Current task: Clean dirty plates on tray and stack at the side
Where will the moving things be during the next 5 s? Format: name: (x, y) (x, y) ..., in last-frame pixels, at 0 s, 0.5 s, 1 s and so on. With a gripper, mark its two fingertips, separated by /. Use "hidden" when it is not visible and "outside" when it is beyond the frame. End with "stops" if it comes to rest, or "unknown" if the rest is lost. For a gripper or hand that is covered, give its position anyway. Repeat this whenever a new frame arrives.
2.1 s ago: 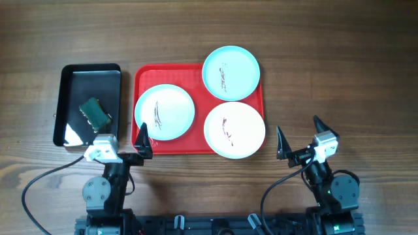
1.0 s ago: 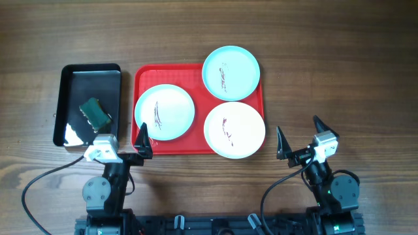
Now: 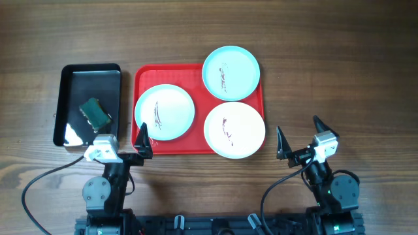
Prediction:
robot's left gripper: (110, 125)/(143, 124) (111, 124)/(144, 124) (110, 124)/(143, 123) (104, 105)/(140, 100) (113, 93)/(146, 82) (115, 95)/(145, 83) (78, 107)/(109, 85) (77, 108)/(106, 85) (76, 108)/(106, 85) (83, 109)/(109, 88) (75, 108)/(95, 91)
robot's right gripper: (279, 127)/(313, 117) (279, 127)/(313, 117) (280, 126)/(315, 113) (275, 107)/(310, 90) (269, 82)/(302, 72) (234, 86)/(260, 80) (202, 88)/(215, 86) (188, 103)/(197, 101) (191, 104)/(199, 103) (192, 107)/(192, 107) (192, 107)/(192, 107)

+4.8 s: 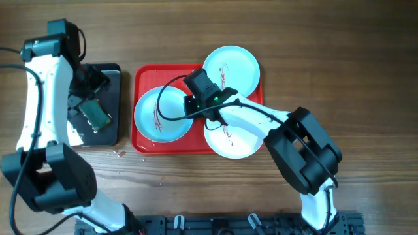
green and yellow sponge: (95, 114) (95, 115) (98, 119) (105, 114) (125, 108) (154, 111) (166, 117) (172, 112) (163, 121) (170, 131) (176, 114)
light blue plate: (163, 114) (163, 114) (163, 114) (164, 115) (167, 114) (170, 113) (171, 112) (171, 111) (168, 119) (169, 122) (170, 115)
robot's left gripper: (82, 110)/(103, 92) (84, 117)/(103, 101) (93, 122)/(105, 112) (100, 120)/(100, 120) (121, 103)/(121, 103) (152, 114)/(152, 114) (162, 119)/(162, 119) (173, 112)/(173, 112) (158, 121)/(158, 121) (172, 133)/(172, 133) (174, 112)/(174, 112)

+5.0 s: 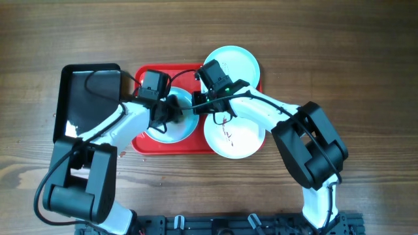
green and yellow sponge: (176, 114) (163, 120) (189, 117) (153, 96) (121, 87) (118, 89) (118, 88) (119, 87) (119, 87) (119, 88) (121, 91)
light blue plate: (170, 115) (168, 123) (167, 117) (166, 117) (170, 117) (178, 99) (175, 72) (180, 69) (181, 78) (188, 95) (277, 72)
robot's left gripper: (174, 112)/(174, 112) (160, 124)/(160, 124) (189, 117)/(189, 117) (148, 114)/(148, 114) (117, 81)/(117, 81) (113, 85)/(114, 85) (114, 84)/(114, 84) (114, 82)/(114, 82) (114, 82)/(114, 82) (115, 83)/(116, 83) (119, 85)/(119, 85)
robot's right gripper: (196, 106)/(196, 106) (192, 109)/(193, 109) (193, 109)/(194, 109) (193, 108)/(193, 108) (198, 109)/(198, 109) (202, 87)/(202, 87) (189, 65)/(189, 65) (191, 62)/(192, 62) (193, 70)/(193, 70) (188, 95)/(189, 95) (313, 77)/(313, 77)

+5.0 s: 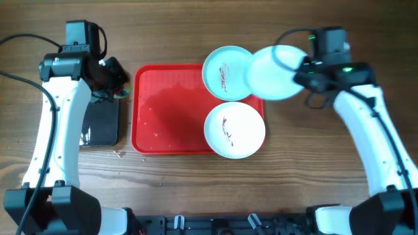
green and yellow sponge: (121, 91) (121, 91) (121, 91) (129, 91) (134, 94) (137, 98) (139, 103) (140, 108) (174, 127) (184, 124) (173, 117)
light blue plate: (277, 72) (293, 97) (295, 101) stops
white plate: (234, 130) (234, 130) (234, 130) (233, 129) (231, 128) (219, 126) (199, 123) (179, 119) (179, 118) (179, 119) (176, 119)
robot's left gripper: (119, 85)/(119, 85) (119, 85)/(119, 85) (119, 85)/(119, 85) (133, 90)/(134, 90) (134, 90)/(134, 90) (134, 89)/(134, 89) (134, 89)/(134, 88) (139, 104)/(139, 104) (172, 129)/(172, 129) (190, 119)/(190, 119) (165, 123)/(165, 123)
robot's right gripper: (313, 77)/(313, 77) (322, 109)/(322, 109) (308, 101)/(324, 110) (262, 121)/(273, 124) (260, 126)/(266, 128) (245, 126)/(246, 126) (205, 117)/(213, 119) (207, 118)/(207, 118) (206, 118)/(207, 118) (208, 117)/(208, 117) (203, 120)/(203, 120)

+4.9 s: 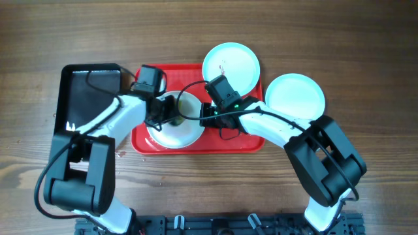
green and yellow sponge: (176, 117) (164, 117) (182, 108) (194, 122) (171, 127) (193, 113) (187, 105) (162, 122) (168, 121) (175, 94) (158, 82)
white plate: (176, 119) (175, 118) (177, 116) (177, 120) (172, 119) (175, 112) (173, 115) (170, 121) (172, 120) (174, 119) (185, 115)
robot's left gripper: (171, 118)/(171, 118) (155, 128)/(155, 128) (166, 110)/(166, 110) (201, 126)/(201, 126) (169, 125)/(169, 125) (171, 96)/(171, 96) (197, 109)/(197, 109) (145, 125)/(145, 125) (175, 122)/(175, 122) (181, 101)/(181, 101) (153, 80)/(153, 80)
robot's right gripper: (204, 119)/(204, 119) (203, 120)/(203, 120) (207, 117)/(207, 117) (207, 119)/(207, 119) (202, 120)/(202, 120) (203, 116)/(204, 116) (205, 116)/(205, 116) (199, 118)/(199, 118) (203, 116)/(203, 116) (203, 116)/(203, 116) (213, 122)/(213, 122)

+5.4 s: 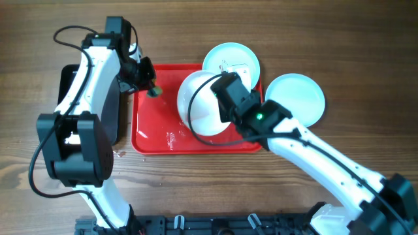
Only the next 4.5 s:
green and yellow sponge: (153, 91) (163, 100) (163, 99) (163, 97) stops
white plate: (206, 103) (210, 85) (219, 80) (222, 82) (223, 84) (206, 107) (266, 99) (295, 94) stops
light blue plate: (231, 70) (231, 70) (231, 70) (231, 70) (231, 70) (231, 70) (231, 70) (231, 70) (231, 70) (225, 80)
robot's left gripper: (153, 87)/(153, 87) (162, 95)/(163, 95) (162, 95)/(162, 95) (163, 91)/(163, 91) stops
robot's right gripper: (235, 96)/(235, 96) (230, 80)/(231, 80) (235, 75)/(236, 74) (225, 71)/(225, 71) (224, 68)/(224, 67) (218, 101)/(218, 101) (316, 82)/(317, 82) (316, 103)/(323, 106) (269, 69)/(274, 71) (250, 93)/(253, 95)

